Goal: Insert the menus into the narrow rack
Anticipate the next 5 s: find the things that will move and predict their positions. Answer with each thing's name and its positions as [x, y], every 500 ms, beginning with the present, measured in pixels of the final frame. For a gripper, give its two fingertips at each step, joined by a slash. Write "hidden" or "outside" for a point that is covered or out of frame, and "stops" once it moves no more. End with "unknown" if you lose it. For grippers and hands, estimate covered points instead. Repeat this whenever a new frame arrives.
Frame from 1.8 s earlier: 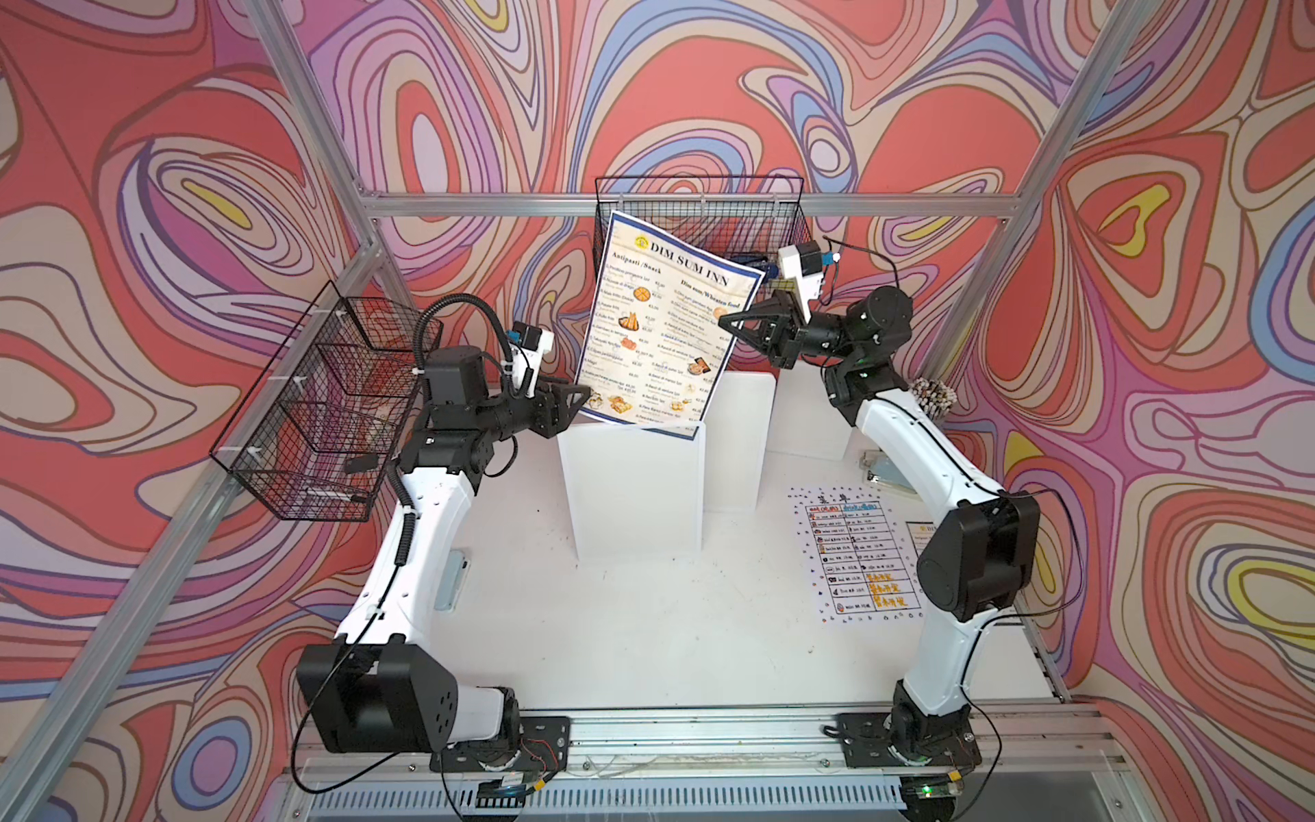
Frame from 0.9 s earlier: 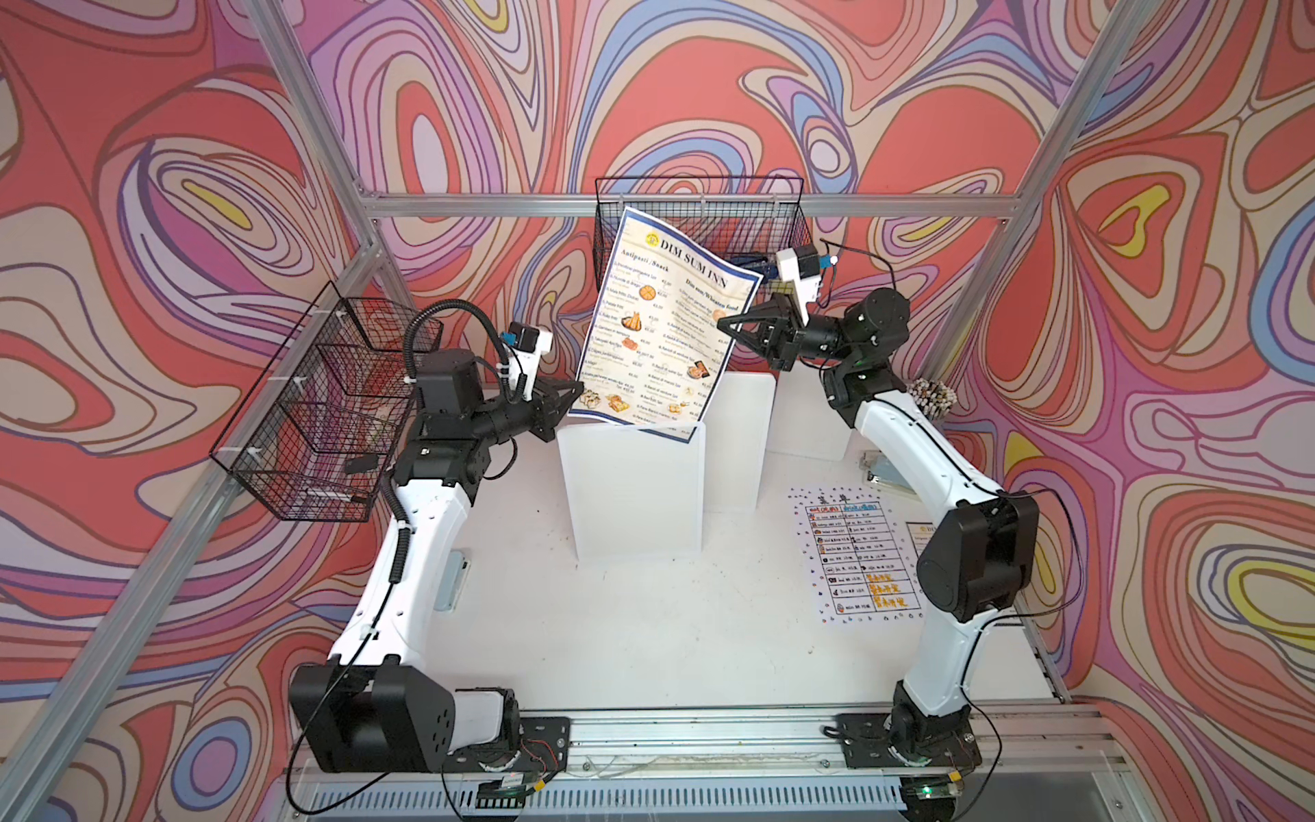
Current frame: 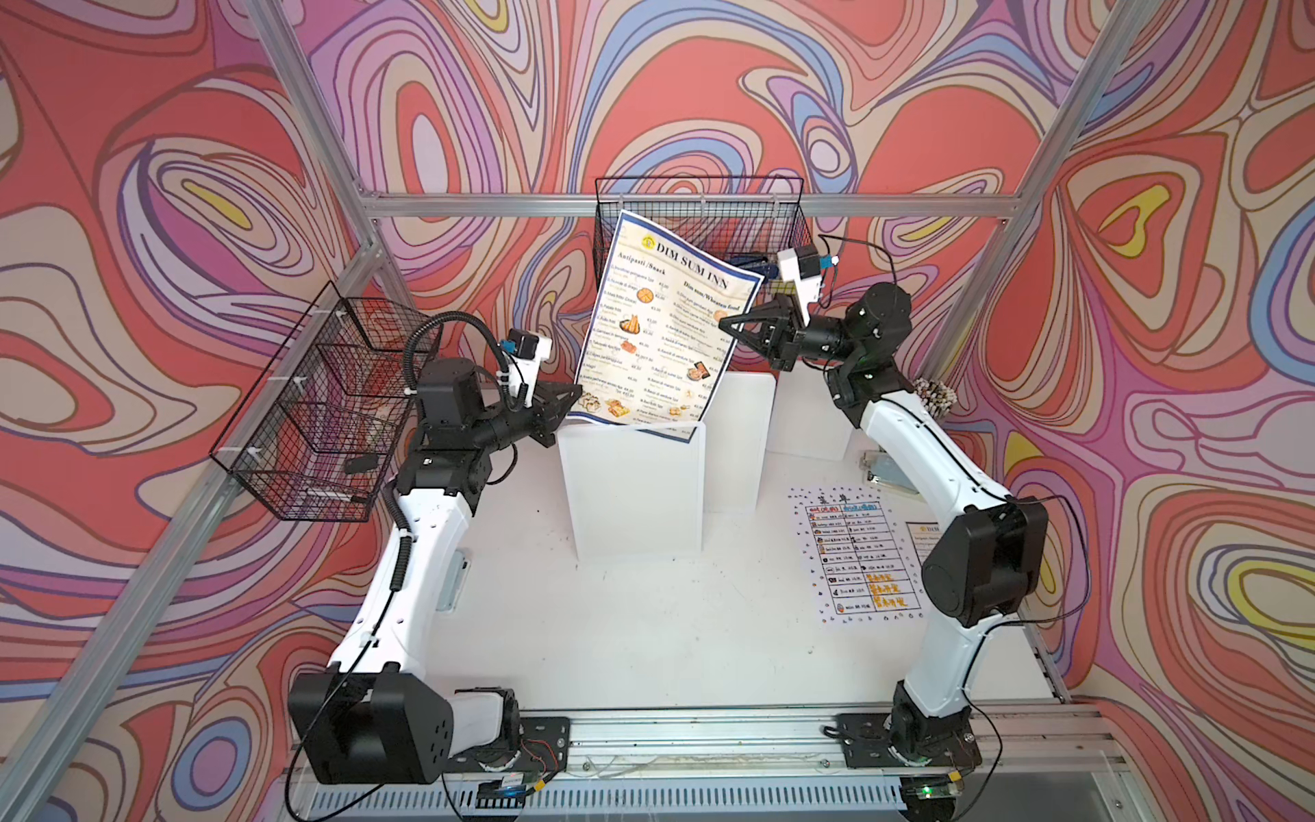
Dim Sum Inn menu: [660, 331] [662, 331] [662, 331] [662, 331] [660, 332] [657, 336] [647, 360] [643, 370] [643, 372] [644, 358] [644, 353]
robot's left gripper: [581, 388]/[582, 389] [584, 390]/[585, 391] [582, 391]/[584, 392] [578, 386]/[579, 387] [575, 385]/[576, 386] [568, 384]/[572, 386] [545, 376]/[579, 390] [555, 390]/[587, 406] [561, 391]/[590, 409] stops
robot's right gripper: [721, 322]/[721, 321] [723, 319]/[723, 318] [722, 323]/[722, 323] [722, 326]/[722, 325] [726, 324]/[726, 324] [717, 334]/[717, 334] [705, 344]/[705, 343] [692, 354]/[692, 354] [686, 356]/[686, 355] [693, 346]/[693, 346] [706, 339]/[706, 338]

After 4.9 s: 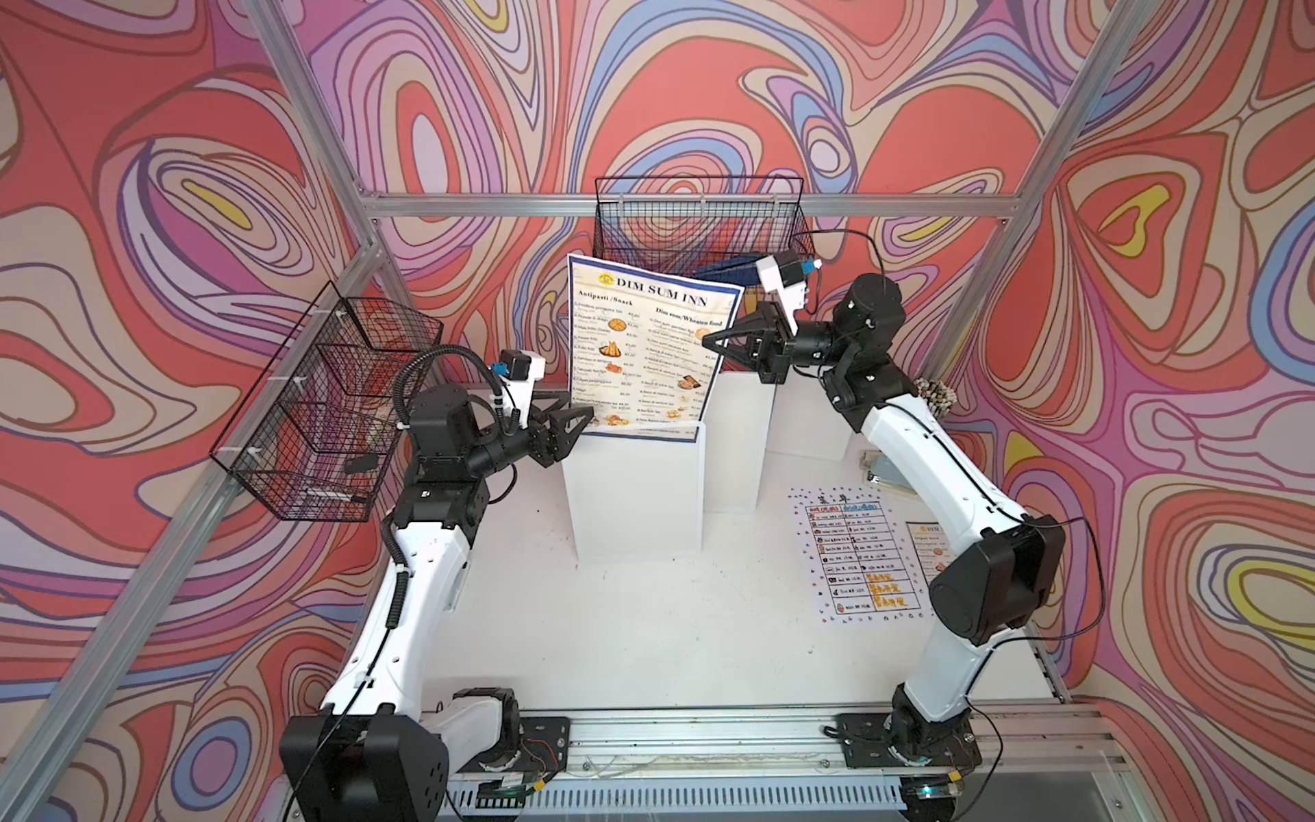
Dim Sum Inn menu: [645, 351] [642, 360] [636, 365] [643, 367] [645, 365] [642, 370] [635, 388] [630, 432] [630, 443] stops
robot's right gripper: [705, 339]/[705, 339] [698, 341]/[698, 340] [683, 347]/[683, 346] [687, 335]/[687, 334] [692, 323]/[692, 323] [685, 341]/[685, 341] [673, 352]/[673, 351] [660, 391]/[660, 391] [665, 400]/[670, 386] [671, 373]/[674, 366] [672, 374]/[672, 373]

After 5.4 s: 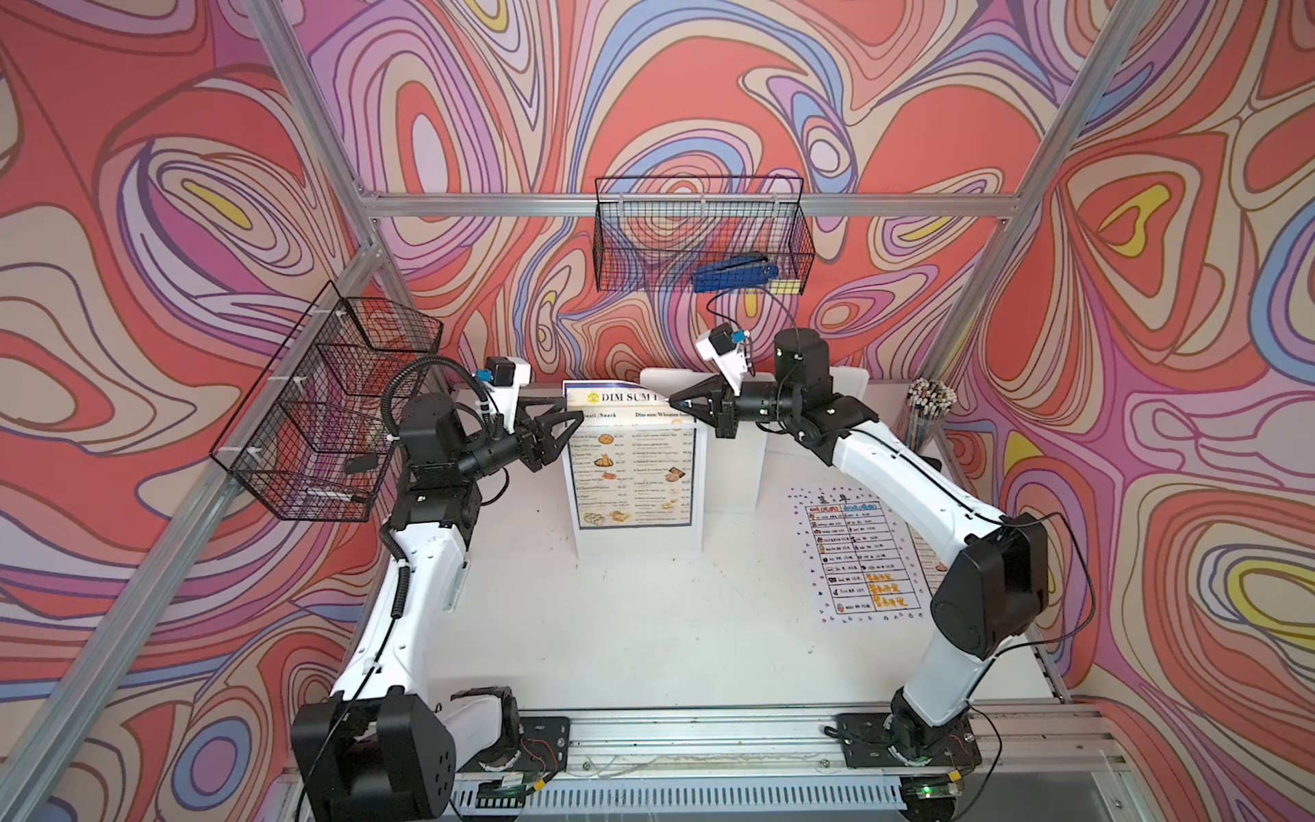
Dim Sum Inn menu: [631, 456] [633, 462] [634, 469] [635, 471] [635, 473] [635, 480] [635, 489] stops
robot's left gripper: [564, 402]/[583, 415] [565, 401]/[583, 415] [565, 401]/[583, 415] [565, 401]/[584, 415] [565, 401]/[583, 414] [564, 399]/[583, 413] [564, 400]/[583, 414] [499, 414]/[548, 419] [524, 475]/[562, 465] [518, 498]/[559, 487] [519, 507]/[560, 495]
robot's right gripper: [670, 402]/[670, 402] [677, 408]/[677, 407] [675, 409]/[676, 409] [676, 414]/[677, 413] [666, 367]/[678, 359] [610, 406]/[623, 398] [616, 410]/[630, 402] [694, 392]/[716, 382] [657, 412]/[677, 403] [718, 421]/[745, 410] [701, 507]/[730, 480]

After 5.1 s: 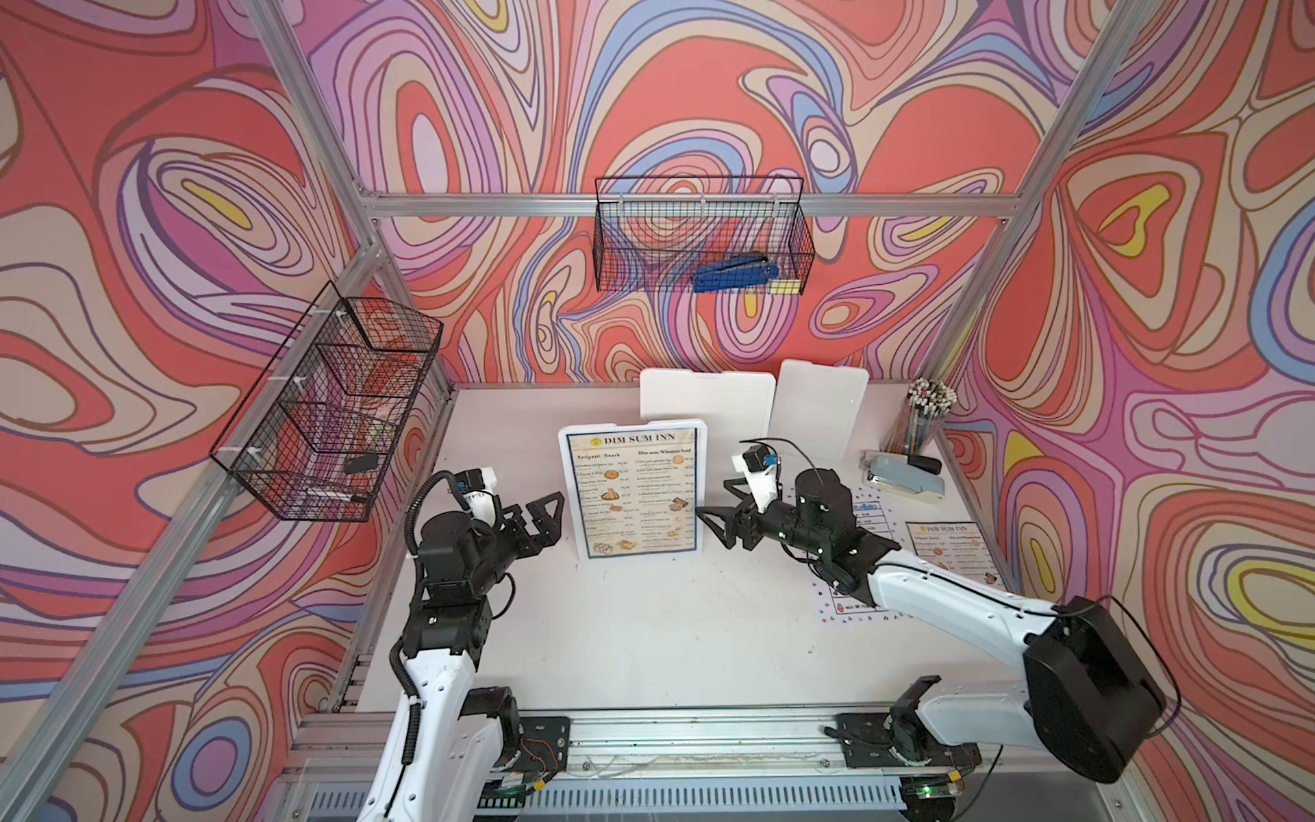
Dim Sum Inn menu: [635, 491] [614, 489] [590, 477] [566, 464] [542, 452] stops
white narrow menu rack: [635, 491] [614, 489] [590, 477] [566, 464] [542, 452] stops
white narrow menu rack: [705, 440] [705, 440] [705, 440] [705, 440] [705, 440] [705, 440] [705, 440] [703, 442] [703, 454] [697, 473] [699, 483]
robot's left gripper: [520, 507]/[560, 496] [521, 508]/[562, 498] [521, 505]/[562, 498] [524, 505]/[564, 499] [593, 498]/[632, 507] [638, 445]/[677, 451] [642, 431]/[682, 437] [646, 439]/[683, 445] [646, 454]/[682, 458] [638, 472]/[676, 476] [635, 482]/[677, 487]
robot's right gripper: [696, 510]/[722, 486] [654, 520]/[675, 502] [610, 513]/[628, 499] [585, 497]/[606, 483] [633, 504]/[660, 484] [734, 469]/[766, 462] [735, 464]/[766, 459] [732, 466]/[757, 461] [735, 476]/[758, 473] [729, 496]/[753, 493] [728, 506]/[757, 501]

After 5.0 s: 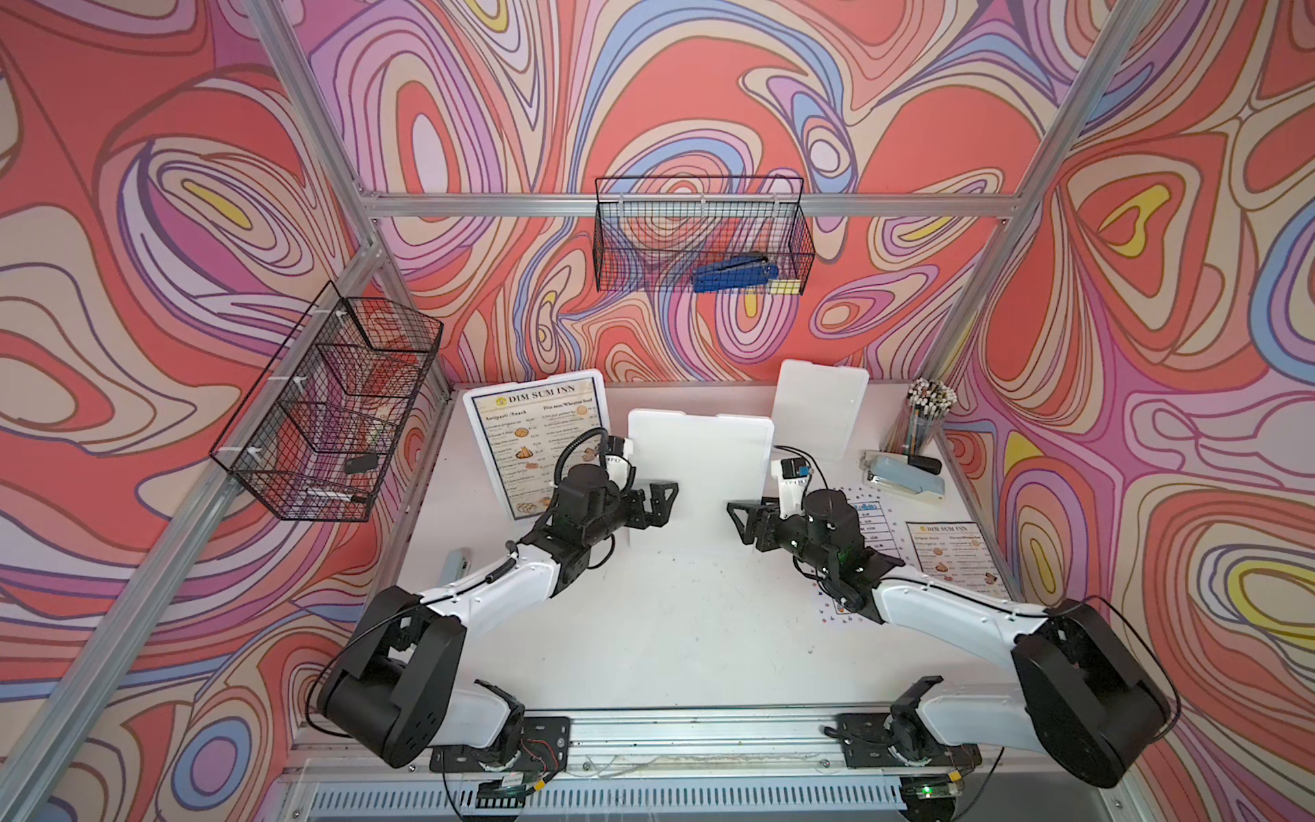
robot's left gripper: [635, 482]/[677, 487] [607, 481]/[653, 483] [623, 518]/[672, 529] [679, 551]/[721, 562] [718, 585]/[761, 595] [772, 573]/[815, 577] [780, 566]/[824, 567] [779, 556]/[824, 557] [784, 551]/[829, 553] [795, 547]/[837, 549] [801, 544]/[833, 545]
robot's right gripper: [728, 506]/[757, 501] [783, 482]/[823, 487] [838, 490]/[879, 518] [831, 531]/[870, 563] [820, 543]/[853, 577] [824, 547]/[856, 582] [865, 501]/[898, 534] [876, 519]/[905, 552] [870, 511]/[897, 544] [864, 508]/[890, 539] [859, 508]/[885, 538]

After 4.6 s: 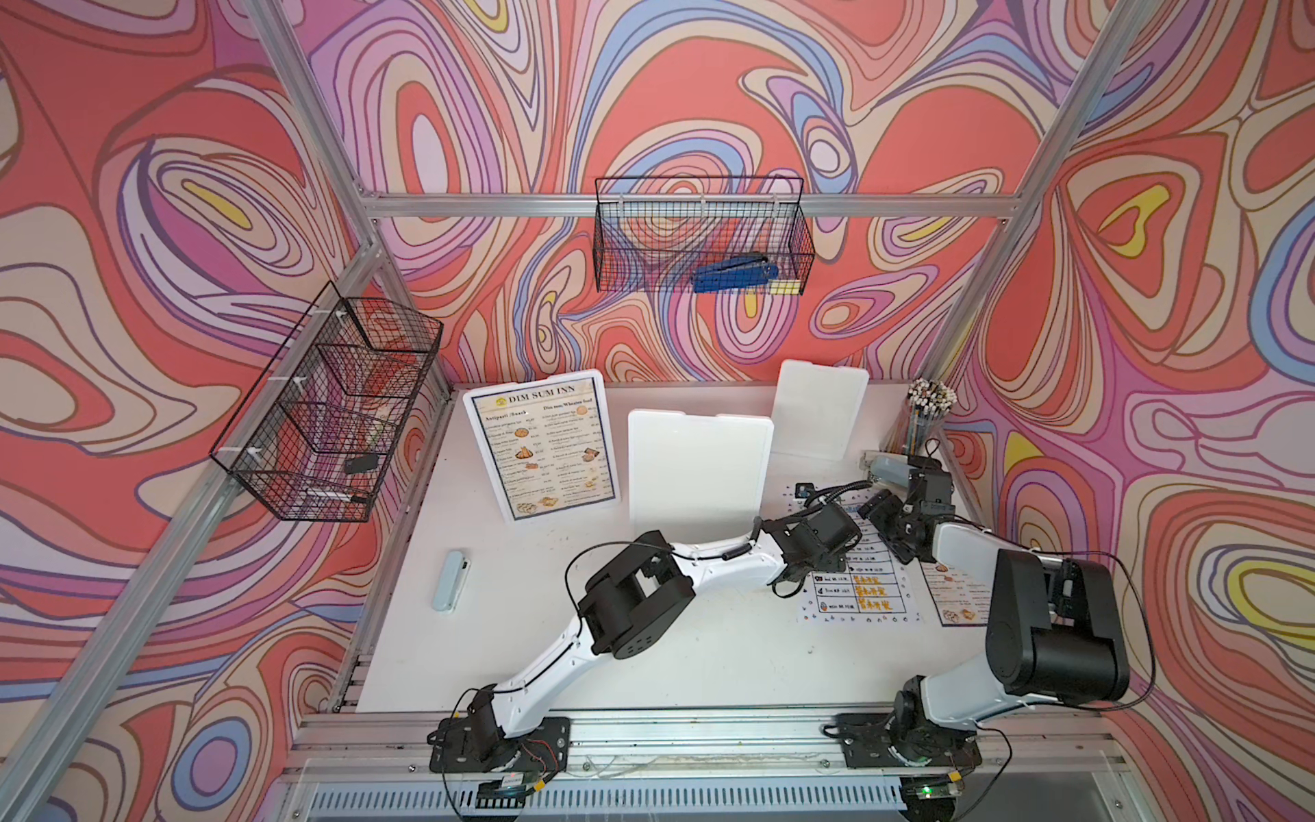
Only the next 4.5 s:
white menu with dotted border: [851, 553] [849, 550] [845, 554] [835, 549] [822, 535] [803, 514] [783, 492] [776, 480] [772, 477] [774, 427]
robot's left gripper: [797, 547]/[838, 549] [802, 543]/[829, 543] [803, 543]/[808, 543] [811, 545]/[815, 546] [832, 516]/[835, 517] [764, 487]/[767, 489] [741, 477]/[746, 481] [741, 477]/[745, 480] [729, 470]/[733, 473] [665, 426]/[707, 445]
robot's right gripper: [863, 508]/[889, 539] [859, 508]/[884, 539] [857, 513]/[882, 543] [877, 496]/[902, 528] [894, 473]/[919, 496] [876, 482]/[893, 476] [847, 483]/[841, 469] [812, 487]/[803, 467] [810, 477]/[808, 472] [811, 440]/[811, 439]

